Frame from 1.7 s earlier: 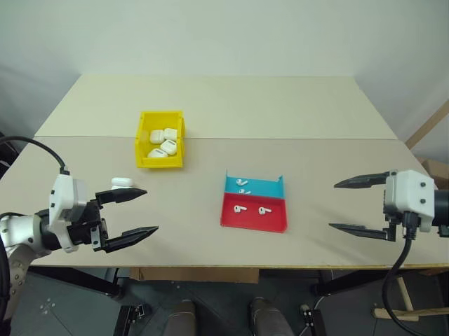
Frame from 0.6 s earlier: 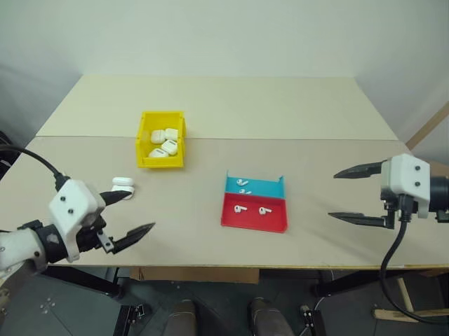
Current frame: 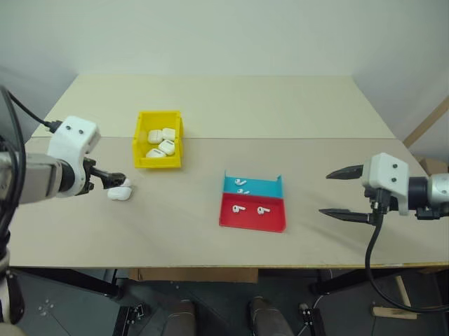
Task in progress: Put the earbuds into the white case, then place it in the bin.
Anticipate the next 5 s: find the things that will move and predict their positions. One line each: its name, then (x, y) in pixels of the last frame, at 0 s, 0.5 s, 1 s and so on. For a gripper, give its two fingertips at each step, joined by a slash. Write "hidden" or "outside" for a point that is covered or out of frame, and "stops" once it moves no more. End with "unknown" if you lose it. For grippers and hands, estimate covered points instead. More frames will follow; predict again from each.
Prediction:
white earbud charging case: (122, 188) (122, 188) (122, 188) (122, 188) (122, 188) (124, 189) (131, 181) (153, 184) (184, 199) (208, 214) (207, 218)
left gripper: (95, 172)/(125, 178) (100, 183)/(130, 188) (103, 190)/(134, 195) (106, 190)/(136, 194) (108, 190)/(138, 194) (112, 190)/(137, 194) (121, 183)/(142, 186) (147, 183)/(164, 193) (183, 191)/(195, 212) (211, 201)/(218, 231) (209, 205)/(216, 235)
right gripper: (326, 178)/(319, 210) (328, 181)/(321, 213) (329, 186)/(322, 217) (331, 187)/(323, 218) (333, 188)/(324, 219) (335, 189)/(325, 220) (337, 188)/(326, 219) (324, 188)/(315, 218) (301, 188)/(296, 218) (273, 193)/(272, 219) (268, 196)/(268, 217)

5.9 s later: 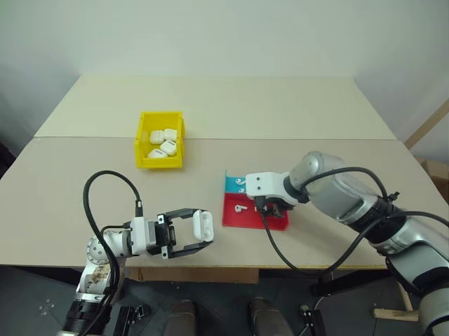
white earbud charging case: (203, 225) (204, 225) (205, 224) (209, 217) (224, 193) (238, 179) (244, 168) (244, 168) (245, 168) (245, 167) (235, 171)
white earbud: (265, 211) hidden hidden hidden (268, 147) (264, 135) (253, 144) (250, 146) (248, 150) (246, 153) (237, 161)
left gripper: (206, 212)/(213, 241) (207, 212)/(213, 240) (208, 211)/(214, 240) (212, 204)/(219, 233) (227, 179)/(236, 212) (240, 165)/(251, 199) (246, 154)/(257, 188) (246, 154)/(258, 188) (246, 154)/(258, 188) (246, 154)/(258, 188) (236, 158)/(248, 191)
right gripper: (260, 201)/(260, 214) (261, 204)/(261, 214) (262, 207)/(262, 214) (265, 189)/(263, 196) (267, 141)/(262, 153) (261, 126)/(257, 140) (249, 134)/(246, 149) (247, 137)/(244, 151) (245, 141)/(242, 155) (243, 146)/(241, 159) (252, 140)/(247, 161)

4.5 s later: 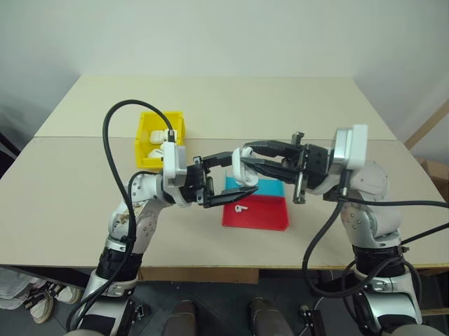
white earbud charging case: (245, 167) (235, 171) (215, 183) (205, 193) (195, 204) (187, 213) stops
white earbud: (246, 153) (237, 161) (218, 176) (208, 186) (198, 197) (190, 206) stops
left gripper: (246, 154)/(258, 188) (236, 158)/(248, 191) (216, 170)/(225, 201) (206, 181)/(215, 210) (196, 192)/(205, 220) (188, 200)/(198, 228) stops
right gripper: (243, 146)/(241, 159) (252, 140)/(247, 161) (260, 124)/(254, 152) (251, 142)/(248, 163) (242, 161)/(242, 175) (234, 176)/(237, 185) (231, 178)/(234, 187) stops

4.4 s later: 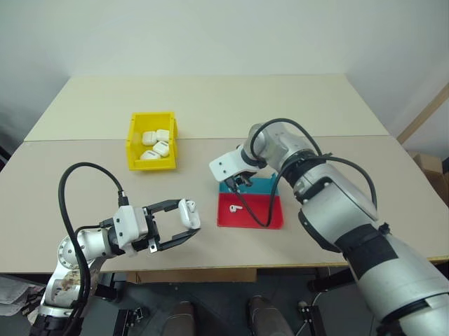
white earbud charging case: (189, 214) (189, 214) (189, 213) (189, 213) (189, 214) (189, 213) (189, 209) (211, 185) (236, 158) (242, 159) (244, 161)
white earbud: (192, 207) (192, 207) (192, 206) (192, 206) (192, 207) (192, 206) (192, 202) (214, 177) (240, 150) (245, 151) (247, 152)
white earbud: hidden hidden hidden hidden hidden hidden hidden hidden (288, 112) (259, 148) (250, 159)
left gripper: (189, 202)/(201, 228) (189, 201)/(201, 228) (189, 200)/(201, 227) (189, 200)/(201, 227) (190, 201)/(200, 228) (190, 200)/(200, 227) (190, 197)/(201, 223) (211, 171)/(224, 201) (237, 145)/(251, 177) (243, 147)/(258, 179) (245, 148)/(260, 182)
right gripper: (232, 181)/(234, 187) (231, 181)/(234, 187) (231, 181)/(234, 187) (232, 181)/(234, 187) (232, 181)/(234, 187) (233, 180)/(235, 185) (234, 176)/(236, 181) (261, 138)/(260, 145) (289, 103)/(284, 112) (259, 138)/(255, 150) (250, 150)/(246, 164)

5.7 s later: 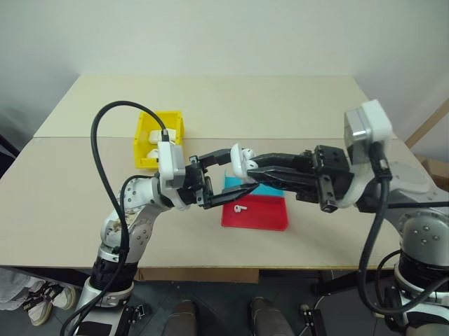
white earbud charging case: (243, 163) (243, 163) (243, 163) (244, 163) (252, 161) (251, 161) (246, 153) (242, 145) (186, 112) (157, 114) (158, 133)
left gripper: (245, 150)/(260, 184) (245, 150)/(260, 184) (243, 151)/(258, 184) (244, 151)/(257, 183) (252, 148)/(265, 180) (251, 148)/(264, 180) (244, 140)/(259, 172) (238, 132)/(254, 163) (175, 107)/(200, 121) (143, 114)/(170, 119) (141, 111)/(177, 115)
right gripper: (250, 160)/(246, 172) (250, 160)/(247, 173) (262, 138)/(259, 158) (264, 119)/(262, 142) (229, 135)/(229, 140) (224, 152)/(225, 158) (241, 124)/(242, 130) (259, 97)/(259, 102) (280, 119)/(280, 123) (288, 134)/(288, 137) (290, 138)/(290, 141)

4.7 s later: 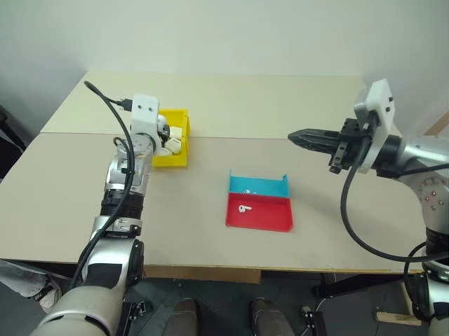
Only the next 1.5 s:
white earbud charging case: (156, 124) (159, 138) (159, 142) (160, 143)
left gripper: (142, 124)/(168, 128) (140, 103)/(183, 107) (157, 160)/(185, 179) (126, 196)/(142, 228)
right gripper: (288, 135)/(288, 138) (291, 140)/(291, 143) (302, 178)/(302, 180) (334, 195)/(334, 197)

